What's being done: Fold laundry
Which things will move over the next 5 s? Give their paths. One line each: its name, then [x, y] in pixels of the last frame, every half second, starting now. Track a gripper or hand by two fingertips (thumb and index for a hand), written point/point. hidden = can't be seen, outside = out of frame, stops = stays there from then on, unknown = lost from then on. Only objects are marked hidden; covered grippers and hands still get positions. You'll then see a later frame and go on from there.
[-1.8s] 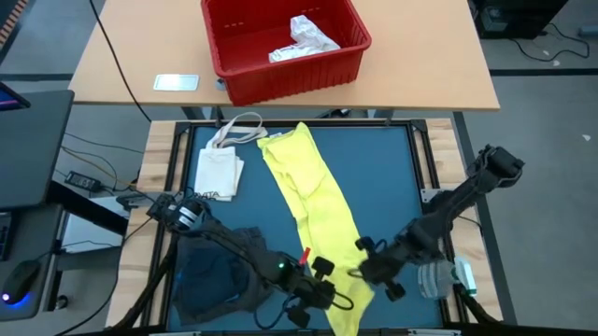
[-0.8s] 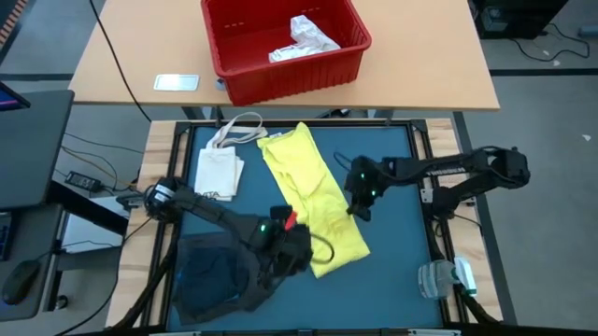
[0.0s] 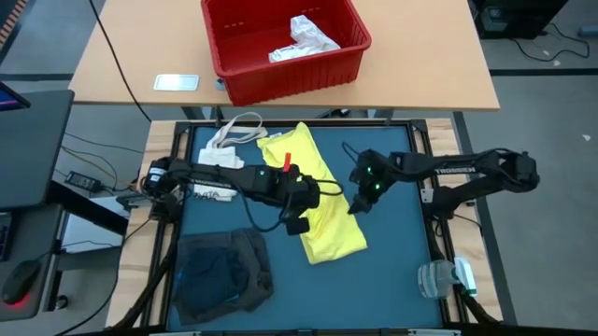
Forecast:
yellow shirt: [312, 193] [312, 193] [312, 193] [312, 193] [312, 193] [312, 193] [312, 193] [312, 193] [312, 193] [315, 227] [306, 213]
robot's left gripper: [305, 201]/[305, 201] [312, 234]/[317, 240] [309, 224]/[321, 237] [311, 217]/[318, 223] [313, 211]/[313, 211] [301, 194]/[306, 199] [319, 247]/[322, 261] [330, 258]/[332, 276] [319, 252]/[321, 262] [321, 300]/[322, 300] [290, 241]/[290, 242]
robot's right gripper: [348, 213]/[351, 209] [343, 220]/[346, 215] [346, 223]/[347, 218] [347, 230]/[349, 225] [347, 230]/[350, 224] [347, 226]/[351, 220] [362, 235]/[365, 229] [372, 258]/[368, 249] [362, 251]/[358, 240] [368, 280]/[368, 280] [336, 230]/[336, 230]

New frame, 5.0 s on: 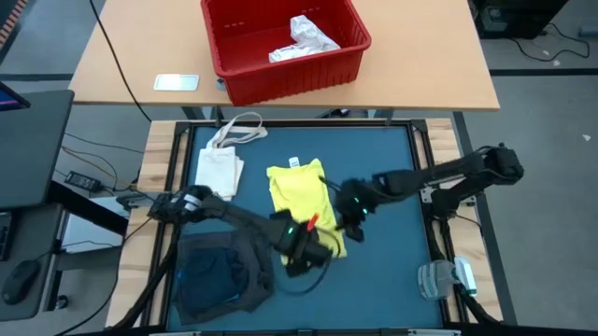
yellow shirt: [306, 213] [304, 209] [302, 206] [300, 203] [299, 203] [299, 203] [300, 203] [307, 218] [313, 231] stops
robot's left gripper: [290, 241]/[290, 242] [281, 210]/[282, 213] [287, 176]/[293, 185] [289, 208]/[293, 215] [299, 193]/[302, 202] [290, 222]/[292, 232] [279, 234]/[280, 248] [282, 248]/[282, 258] [289, 271]/[288, 274] [291, 263]/[282, 283] [296, 270]/[287, 287]
robot's right gripper: [336, 230]/[336, 230] [325, 209]/[325, 206] [318, 193]/[321, 188] [318, 205]/[319, 204] [318, 209]/[318, 206] [323, 250]/[317, 238] [320, 249]/[317, 233] [325, 258]/[326, 252] [332, 280]/[333, 274] [342, 287]/[339, 270] [337, 291]/[333, 276]

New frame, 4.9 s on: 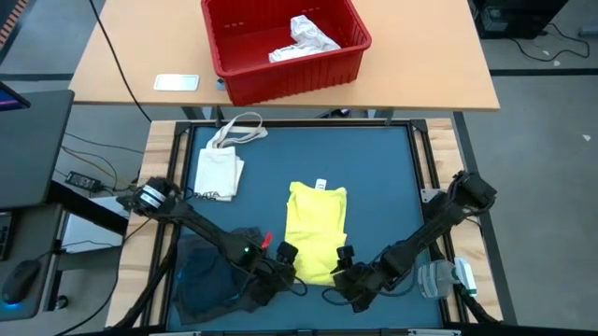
yellow shirt: [315, 234] [320, 222] [326, 209] [333, 164] [326, 148] [326, 147] [326, 147] [340, 177] [375, 216] [398, 247] [390, 252]
clear plastic bottle: [439, 279] [439, 279] [439, 279] [439, 279] [439, 279] [439, 279] [439, 279] [439, 279] [440, 280] [441, 287] [442, 296]
robot's left gripper: [295, 270]/[285, 289] [294, 269]/[293, 270] [306, 211]/[306, 212] [318, 146]/[319, 147] [316, 121]/[316, 122] [307, 122]/[311, 124] [300, 109]/[307, 112] [291, 105]/[298, 109] [300, 128]/[307, 135] [260, 142]/[266, 152] [240, 132]/[247, 142]
robot's right gripper: [336, 290]/[332, 274] [335, 282]/[334, 280] [343, 231]/[343, 229] [356, 172]/[357, 171] [354, 144]/[354, 144] [349, 131]/[357, 130] [324, 132]/[328, 130] [333, 173]/[333, 173] [377, 226]/[377, 226] [401, 258]/[401, 258] [382, 258]/[386, 255]

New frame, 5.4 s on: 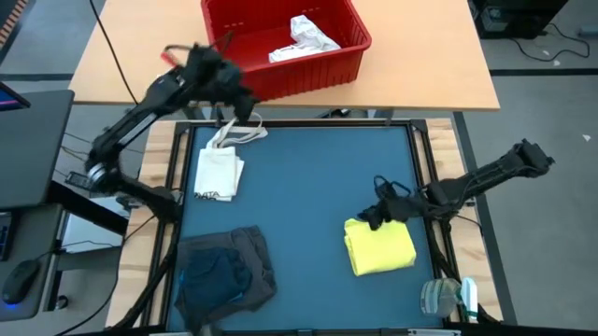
yellow shirt: [380, 246] [389, 260] stops
white lace garment: [305, 45] [305, 45] [305, 45] [305, 46] [303, 50] [300, 55] [297, 60] [290, 63] [282, 66] [278, 83] [284, 155]
red plastic bin: [285, 42] [285, 42] [285, 42] [284, 44] [281, 47] [277, 51] [273, 55] stops
hand on the left: outside [225, 313]/[219, 300] [230, 287]/[222, 275] [235, 273]/[229, 261] [242, 268]/[235, 256] [249, 264]/[242, 252] [256, 260]/[249, 248] outside outside outside outside
robot's left gripper: [254, 92]/[260, 100] [257, 82]/[264, 87] [262, 47]/[267, 54] [263, 53]/[268, 59] [262, 95]/[263, 99] [268, 55]/[273, 60] [268, 67]/[277, 72] [270, 75]/[271, 76] [279, 16]/[279, 16] [272, 67]/[272, 67] [284, 170]/[283, 170]
robot's right gripper: [358, 216]/[363, 213] [379, 244]/[384, 240] [355, 216]/[359, 214] [350, 208]/[355, 208] [344, 190]/[349, 188] [351, 132]/[355, 131] [351, 125]/[356, 127] [348, 117]/[351, 120] [347, 118]/[349, 120] [337, 139]/[338, 138] [333, 154]/[334, 152]

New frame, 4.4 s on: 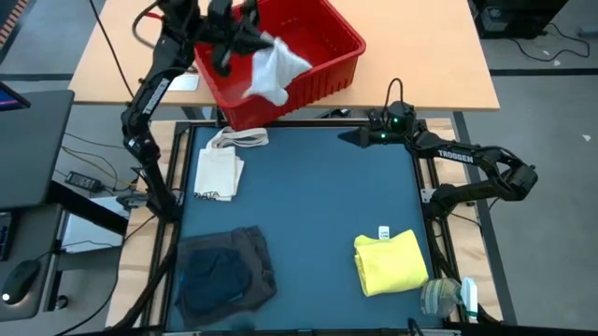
white lace garment: [277, 69] [282, 141] [288, 213] [288, 241] stops
red plastic bin: [273, 55] [273, 55] [273, 55] [273, 55] [273, 55] [273, 55] [283, 71] [290, 85] [291, 88] [291, 86] [294, 68]
white tote bag: [222, 166] [222, 166] [222, 166] [222, 166] [222, 166] [222, 166] [222, 169] [218, 175] stops
hand on the left: outside outside outside outside outside [283, 297]/[275, 284] [288, 320]/[278, 308] outside outside outside outside
robot's left gripper: [274, 45]/[274, 45] [288, 158]/[287, 158] [281, 205]/[280, 205] [284, 174]/[283, 184] [267, 117]/[273, 126] [283, 49]/[292, 54] [311, 80]/[317, 83] [302, 96]/[304, 100] [287, 128]/[286, 132] [282, 158]/[282, 160] [277, 113]/[277, 113]
robot's right gripper: [338, 136]/[339, 135] [334, 151]/[335, 148] [327, 165]/[329, 163] [323, 192]/[327, 191] [324, 192]/[328, 189] [336, 146]/[341, 143] [350, 129]/[355, 126] [348, 130]/[352, 127] [341, 138]/[345, 133] [343, 133]/[347, 130] [344, 131]/[348, 128]

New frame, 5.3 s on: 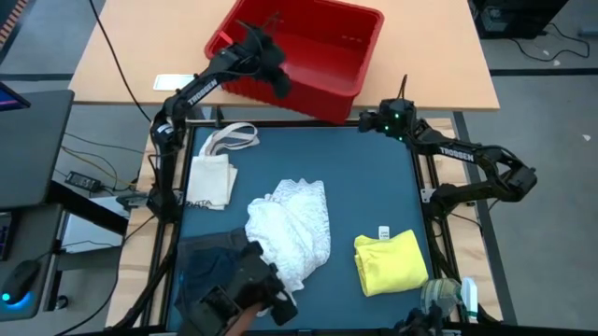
white lace garment: [287, 240] [287, 240] [287, 240] [287, 240] [287, 240] [293, 237] [302, 233] [339, 192] [347, 179] stops
red plastic bin: [297, 54] [297, 54] [297, 54] [297, 54] [298, 41] stops
robot's left gripper: [287, 77]/[288, 77] [285, 103]/[285, 103] [276, 150]/[276, 150] [265, 154]/[265, 155] [265, 160]/[265, 160] [270, 169]/[271, 173] [267, 181]/[270, 188] [283, 180]/[289, 185] [301, 201]/[307, 206] [298, 199]/[305, 204] [296, 195]/[303, 200]
robot's right gripper: [359, 114]/[365, 114] [356, 119]/[358, 119] [341, 141]/[342, 141] [346, 105]/[346, 105] [340, 86]/[340, 86] [311, 171]/[314, 168] [301, 204]/[305, 197] [350, 154]/[351, 154] [358, 164]/[363, 157] [338, 223]/[336, 213] [332, 232]/[332, 230]

